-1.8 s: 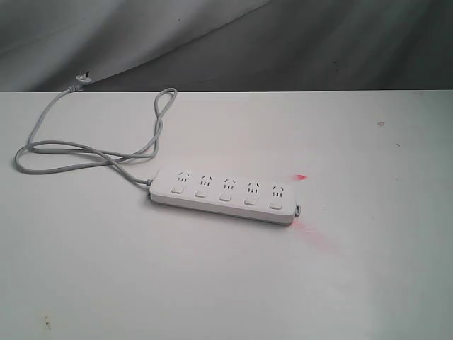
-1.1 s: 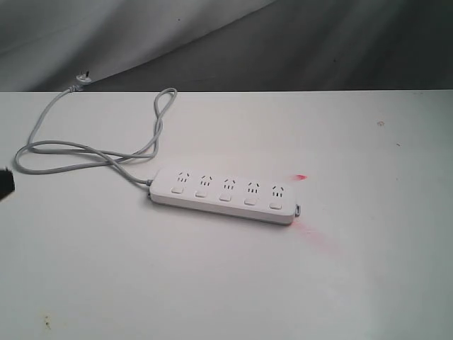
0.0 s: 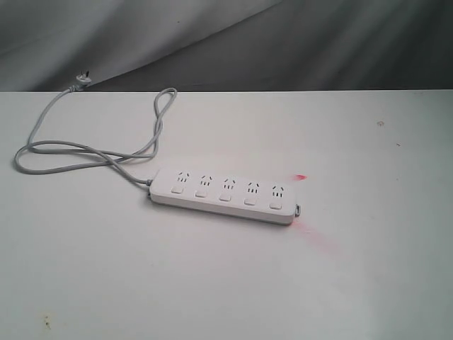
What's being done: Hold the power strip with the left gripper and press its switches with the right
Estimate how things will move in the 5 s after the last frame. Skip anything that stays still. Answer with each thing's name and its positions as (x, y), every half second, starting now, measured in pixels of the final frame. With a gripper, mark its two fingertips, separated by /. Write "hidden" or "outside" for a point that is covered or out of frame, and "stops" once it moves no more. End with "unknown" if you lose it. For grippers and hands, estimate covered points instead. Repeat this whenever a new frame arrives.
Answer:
left gripper: outside (15, 44)/(16, 25) (106, 64)/(110, 50) (124, 104)/(127, 82) (143, 145)/(143, 114) (159, 174)/(159, 136) (158, 196)/(164, 155) (157, 198)/(162, 158) (158, 198)/(163, 158) (165, 204)/(170, 164) (166, 211)/(170, 170)

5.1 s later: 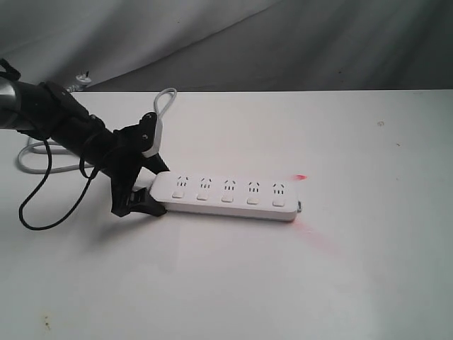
right gripper: outside outside outside outside outside outside outside (329, 127)/(332, 115) (238, 134)/(236, 130) (187, 160)/(185, 156) (175, 176)/(174, 172)

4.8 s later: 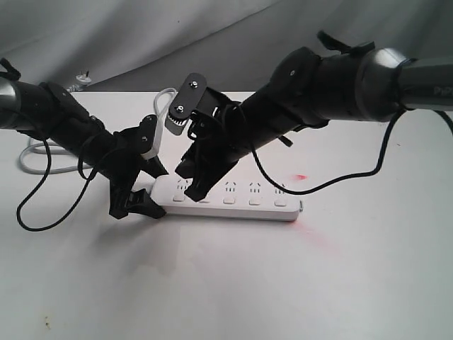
right gripper: (178, 173)/(176, 169) (172, 180)/(170, 177) (169, 188)/(167, 185) (174, 194)/(173, 191) (170, 191)/(169, 188) (165, 190)/(163, 187) (169, 194)/(168, 191) (170, 195)/(169, 192) stops

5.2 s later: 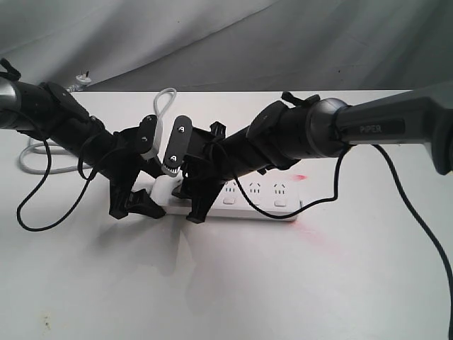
right gripper: (173, 195)/(172, 192) (170, 198)/(168, 195) (167, 176)/(166, 174) (191, 185)/(190, 182) (200, 194)/(199, 191) (196, 194)/(195, 191) (196, 197)/(195, 194) stops

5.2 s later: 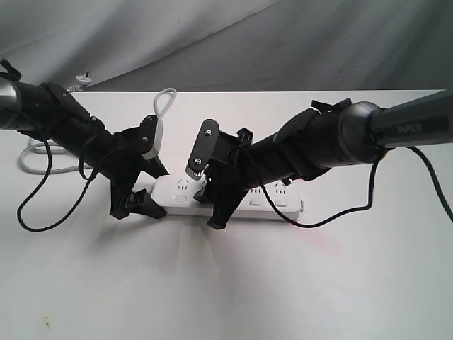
right gripper: (195, 198)/(194, 195) (197, 177)/(195, 174) (212, 190)/(211, 187) (224, 200)/(223, 197) (223, 197)/(222, 195) (222, 196)/(220, 193) (224, 196)/(222, 193) (225, 196)/(224, 193) (229, 196)/(228, 194) (237, 197)/(235, 194) (244, 198)/(243, 195)

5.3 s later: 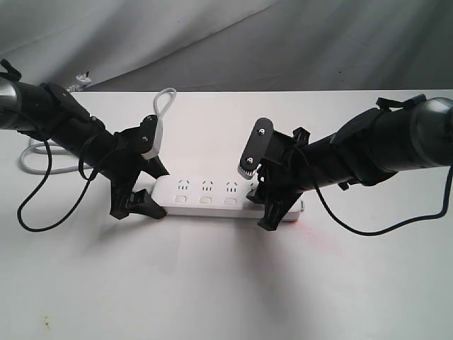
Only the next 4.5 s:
right gripper: (248, 198)/(247, 195) (248, 198)/(247, 195) (246, 200)/(244, 197) (255, 201)/(253, 198) (263, 197)/(262, 193) (272, 196)/(271, 193) (277, 200)/(276, 197) (274, 200)/(273, 198) (278, 196)/(277, 193) (299, 151)/(297, 147)

